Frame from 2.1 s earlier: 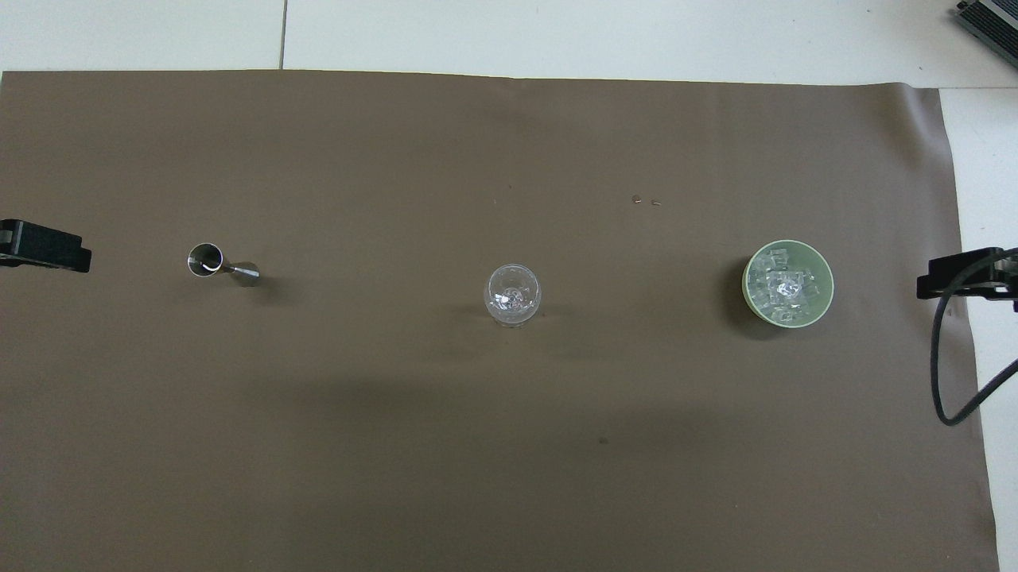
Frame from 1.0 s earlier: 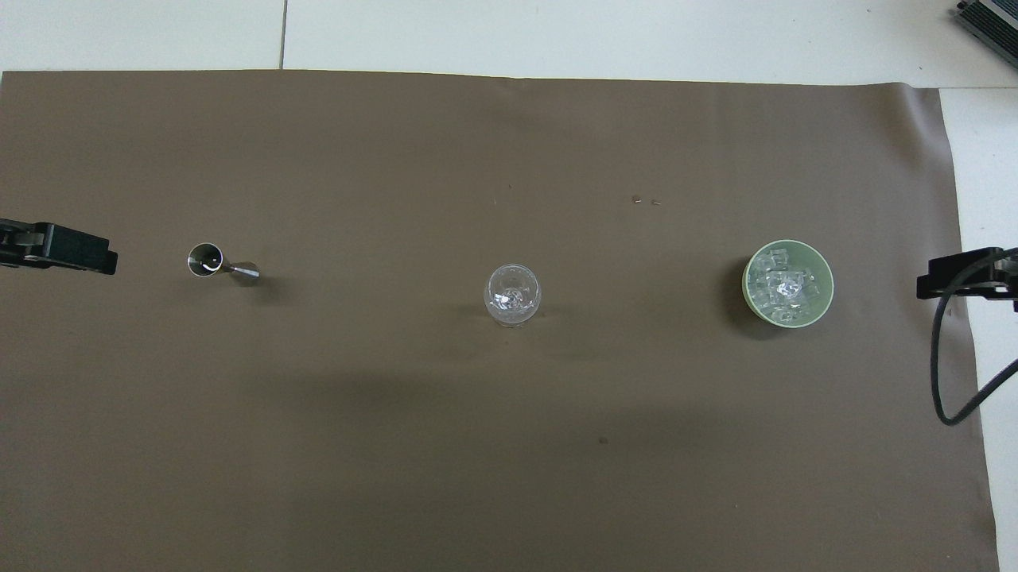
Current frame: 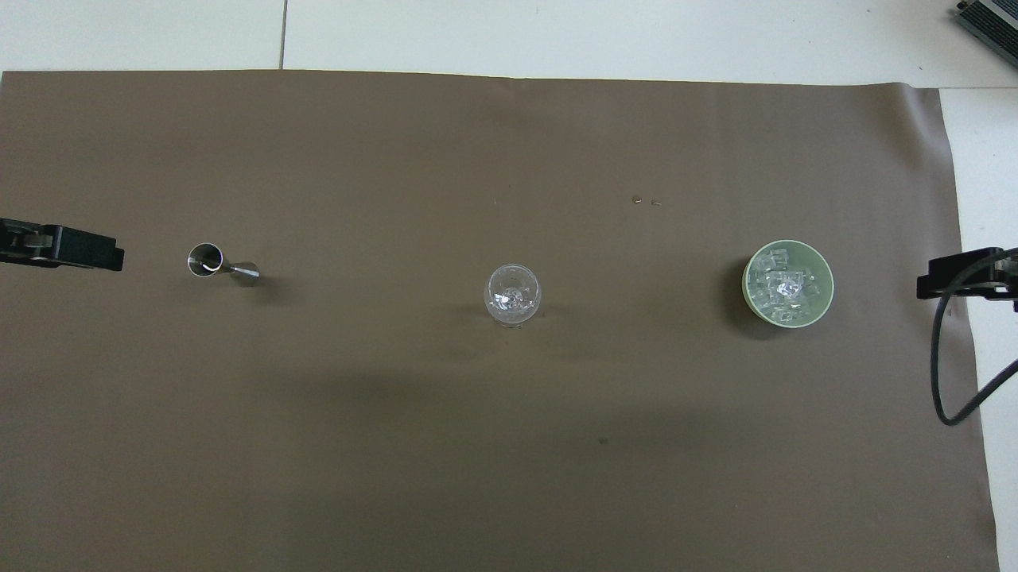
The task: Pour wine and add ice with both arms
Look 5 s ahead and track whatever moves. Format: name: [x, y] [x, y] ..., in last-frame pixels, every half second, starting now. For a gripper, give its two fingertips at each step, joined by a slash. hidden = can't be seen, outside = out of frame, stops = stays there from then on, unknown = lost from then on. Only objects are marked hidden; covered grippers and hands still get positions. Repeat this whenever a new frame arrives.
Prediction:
robot's left gripper: [113, 259]/[24, 253] [141, 222]/[60, 220] [140, 198]/[72, 214] [140, 201]/[74, 222] [140, 208]/[72, 228] stops

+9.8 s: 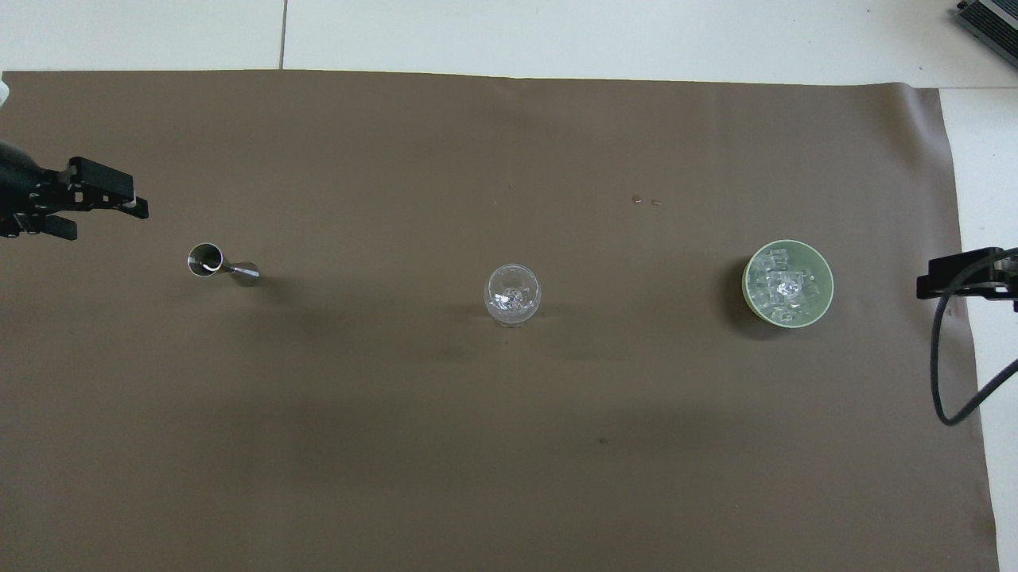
robot's left gripper: [137, 208]/[70, 229] [111, 196]/[44, 220] [122, 204]/[63, 238] [141, 208]/[104, 262] [166, 225]/[147, 286] [179, 236]/[175, 297] [182, 242]/[187, 302] [195, 251]/[206, 307] [208, 254]/[224, 308] [215, 244]/[235, 296] [220, 243]/[239, 294]

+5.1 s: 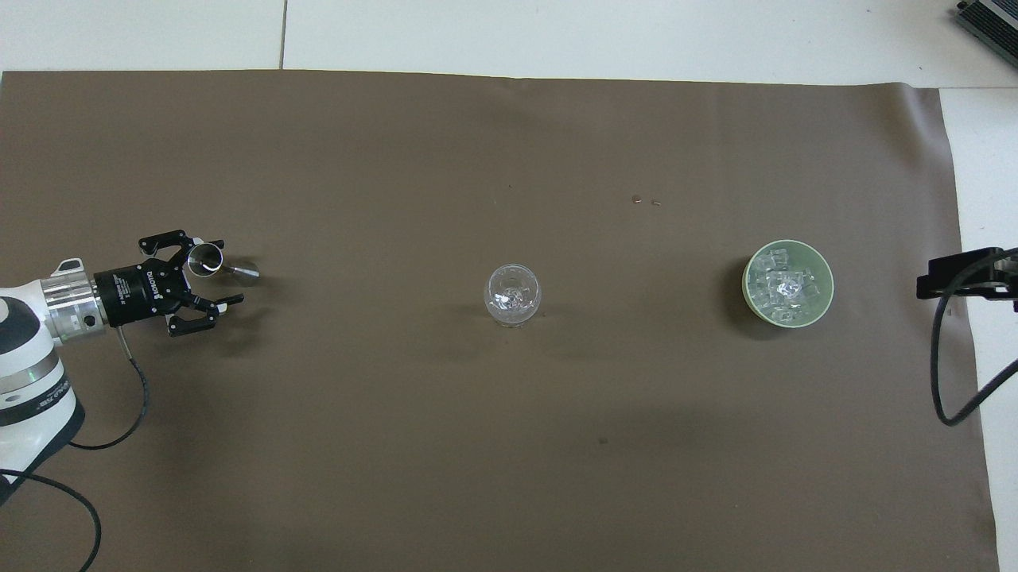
steel jigger: [221, 265] [221, 265] [221, 262] [224, 254] [243, 234] [258, 217] [293, 210] [322, 203] [337, 202] [351, 203] [373, 207]
robot's left gripper: [221, 244]/[239, 293] [230, 252]/[240, 275] [232, 255]/[237, 267] [234, 250]/[239, 261] [255, 228]/[260, 241] [272, 209]/[279, 222] [302, 201]/[311, 214] [330, 194]/[341, 208] [345, 192]/[357, 205] [356, 194]/[369, 206] [376, 199]/[390, 212]

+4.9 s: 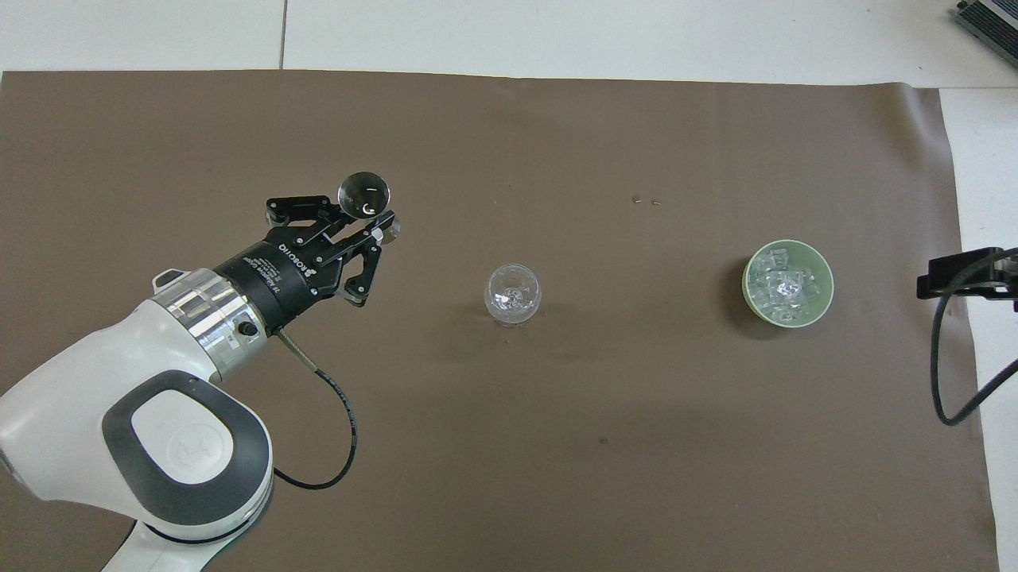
steel jigger: [371, 207] [386, 211] [412, 222] [432, 232] [429, 227] [439, 237] [442, 234] [446, 223] [451, 213] [453, 205] [457, 195]
robot's left gripper: [374, 198]/[388, 211] [386, 201]/[401, 215] [410, 212]/[425, 226] [424, 219]/[439, 234] [421, 205]/[435, 221] [428, 210]/[440, 226] [432, 201]/[443, 217] [438, 189]/[445, 205] [444, 182]/[448, 198] [448, 172]/[450, 188] [456, 151]/[457, 166]

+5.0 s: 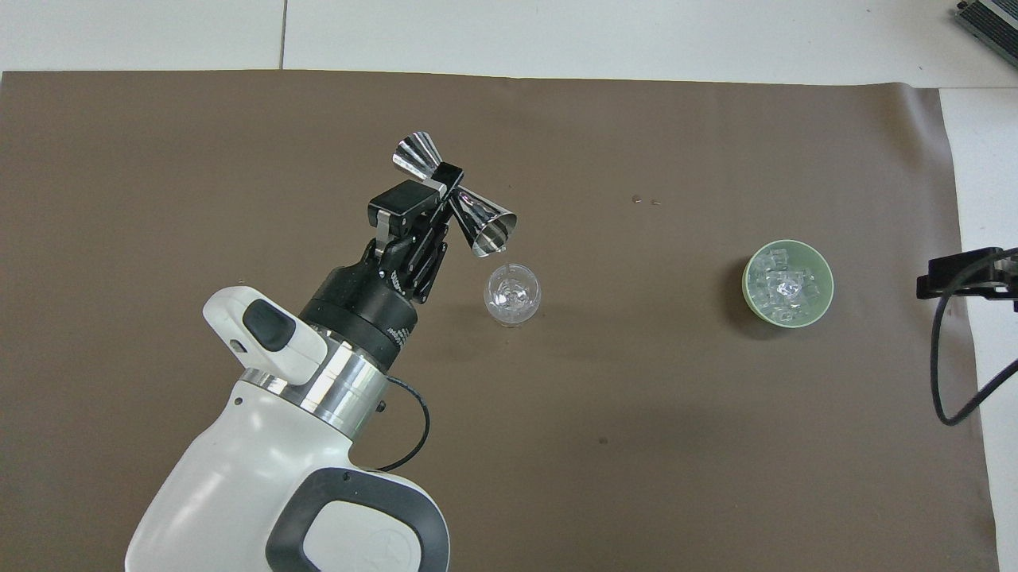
steel jigger: [456, 195] [463, 177] [465, 169] [466, 166] [466, 165] [446, 160] [388, 144] [320, 131] [285, 129] [281, 129] [272, 132]
robot's left gripper: [456, 151]/[457, 167] [458, 146]/[458, 161] [464, 136]/[460, 150] [466, 137]/[461, 150] [468, 138]/[461, 150] [462, 140]/[456, 152] [377, 112]/[376, 127] [302, 101]/[308, 118] [265, 101]/[275, 118] [259, 107]/[272, 123] [239, 117]/[256, 131]
robot's right gripper: [1014, 300]/[924, 287] [1014, 300]/[924, 287] [1014, 300]/[924, 287] [1014, 300]/[924, 287] [1014, 300]/[924, 287] [1014, 300]/[924, 287] [1014, 300]/[924, 287] [1015, 294]/[925, 282] [930, 256]/[852, 248] [882, 262]/[811, 260] [848, 269]/[785, 272]

